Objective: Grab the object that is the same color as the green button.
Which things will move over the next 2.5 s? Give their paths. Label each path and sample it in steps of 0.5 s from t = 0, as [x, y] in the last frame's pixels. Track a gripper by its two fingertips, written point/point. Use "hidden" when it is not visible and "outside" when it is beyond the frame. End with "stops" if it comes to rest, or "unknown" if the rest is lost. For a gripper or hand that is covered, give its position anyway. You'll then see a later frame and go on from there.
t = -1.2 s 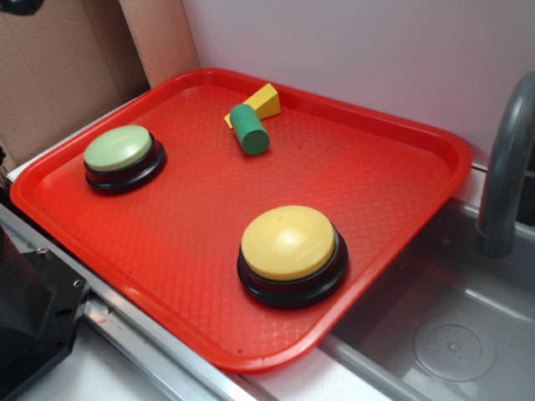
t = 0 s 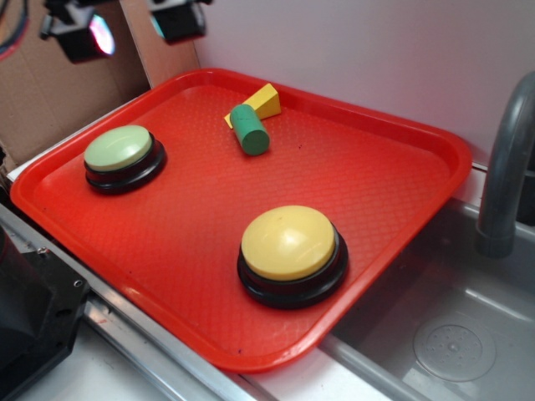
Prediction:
green cylinder: [249, 129] [249, 129] [249, 129] [245, 122] [237, 110] [200, 63]
robot's right gripper: [117, 68]/[189, 52] [201, 119]/[262, 104] [223, 137]/[278, 122] [231, 143]/[273, 133] [228, 117]/[270, 115] [190, 61]/[226, 74]

